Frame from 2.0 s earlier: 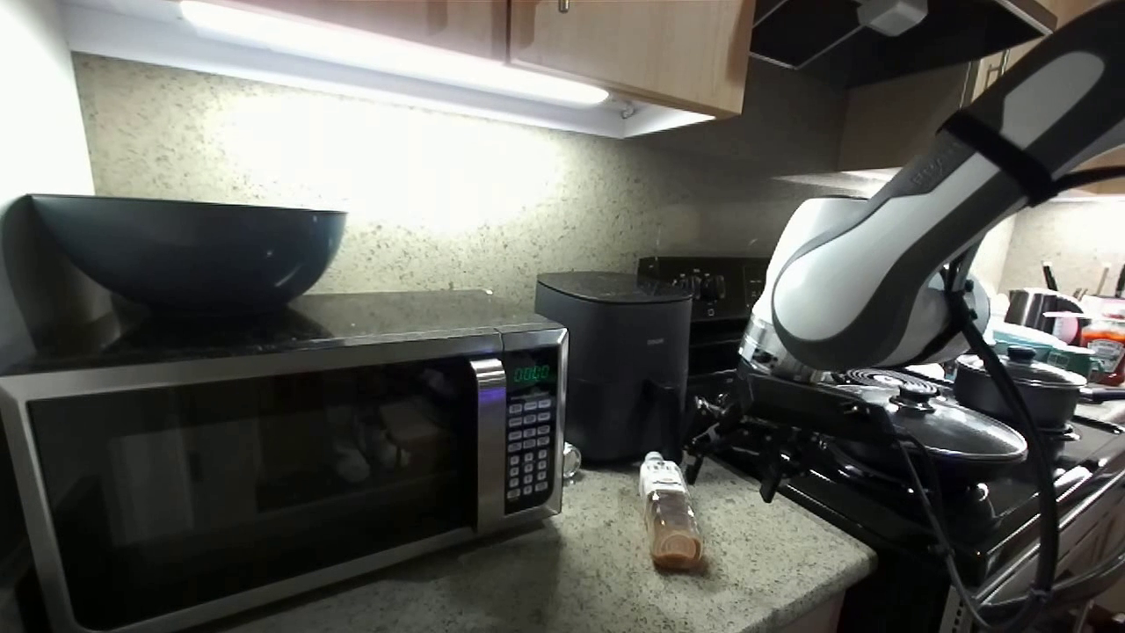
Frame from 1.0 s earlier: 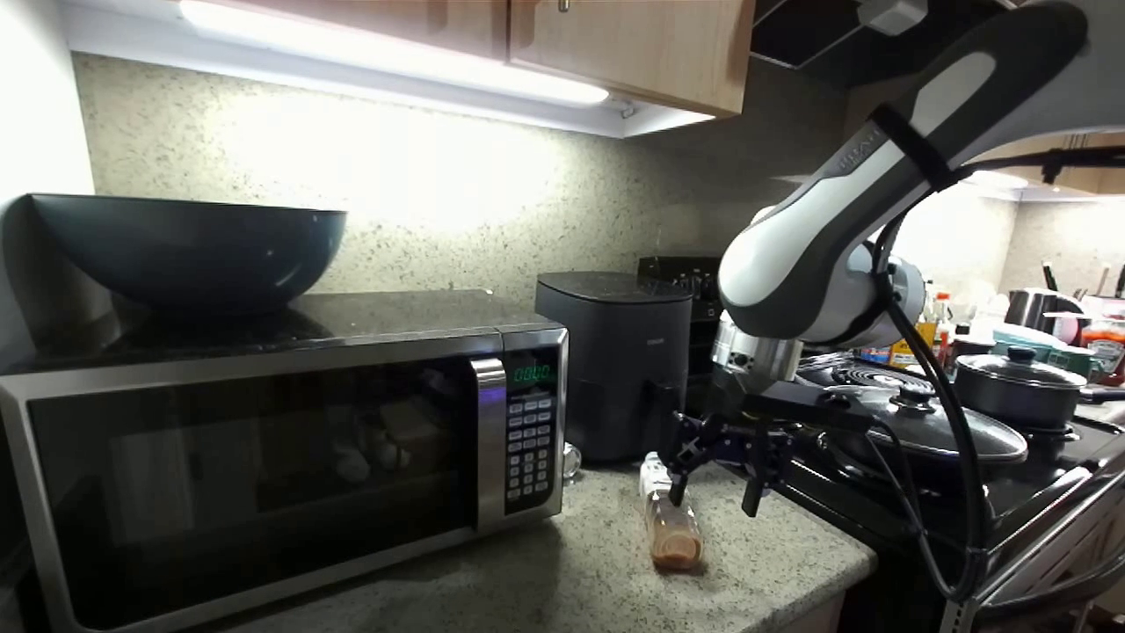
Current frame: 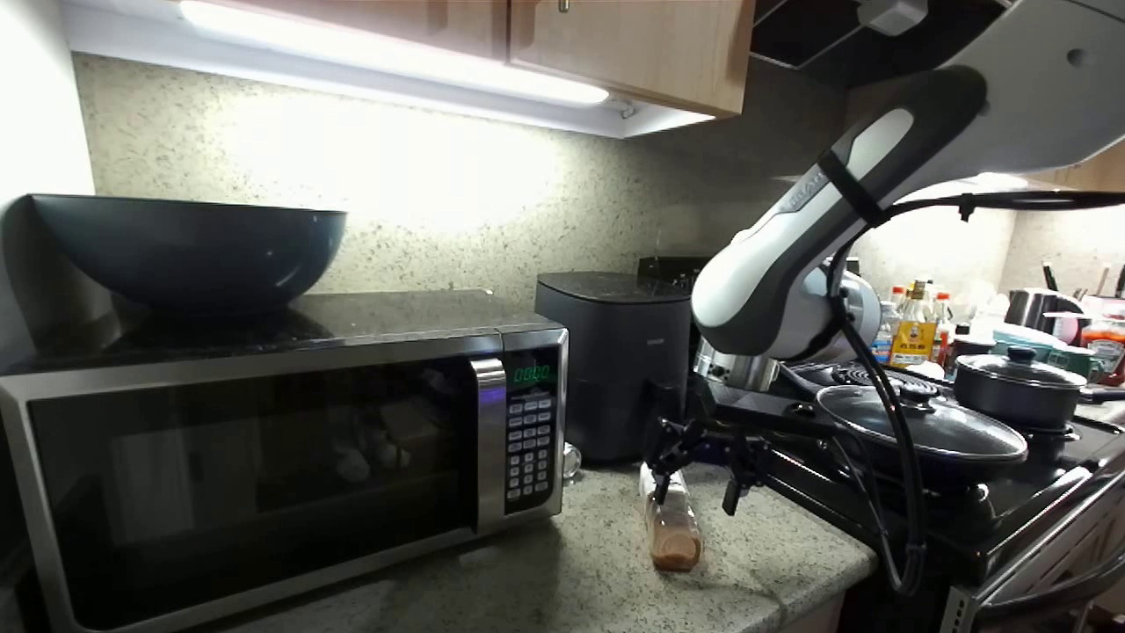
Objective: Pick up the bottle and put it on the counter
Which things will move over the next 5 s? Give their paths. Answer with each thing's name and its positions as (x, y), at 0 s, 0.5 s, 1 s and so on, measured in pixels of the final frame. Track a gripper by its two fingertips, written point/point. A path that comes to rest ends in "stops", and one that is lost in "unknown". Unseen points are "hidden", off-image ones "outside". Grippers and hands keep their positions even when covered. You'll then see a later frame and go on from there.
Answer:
plastic bottle of milk tea: (670, 513) (670, 513) (668, 511) (665, 506) (668, 498) (671, 490) (660, 472) (643, 450) (626, 427) (624, 424) (624, 438)
gripper: (726, 512)/(662, 502) (716, 509)/(654, 499) (699, 501)/(643, 492) (679, 499)/(646, 494) (676, 485)/(645, 483) (681, 470)/(651, 472) (681, 469)/(651, 471) (676, 451)/(646, 456) (642, 423)/(610, 425) (635, 418)/(604, 420) (639, 438)/(608, 443)

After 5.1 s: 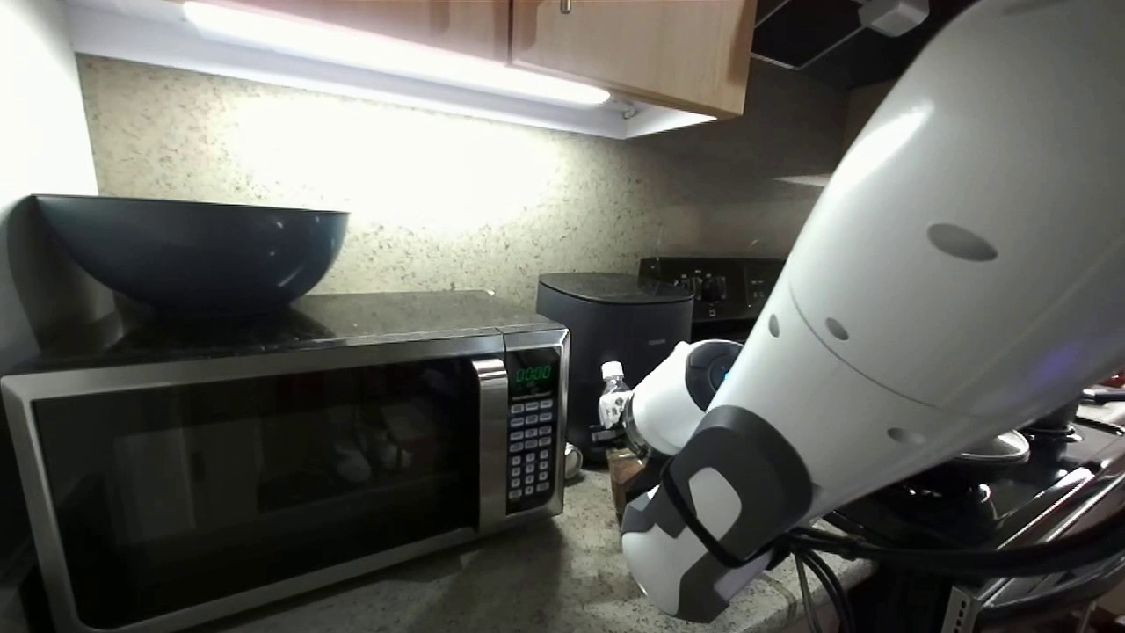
plastic bottle of milk tea: (624, 440) (620, 436) (666, 440) (695, 443) (684, 444) stops
gripper: (639, 438)/(607, 443) (633, 439)/(601, 441) (681, 440)/(648, 438) (716, 440)/(683, 438) (710, 444)/(667, 442) (711, 453)/(651, 451) (708, 428)/(647, 424) (711, 381)/(648, 374) (712, 366)/(648, 358) (804, 327)/(741, 306) (840, 316)/(777, 288)

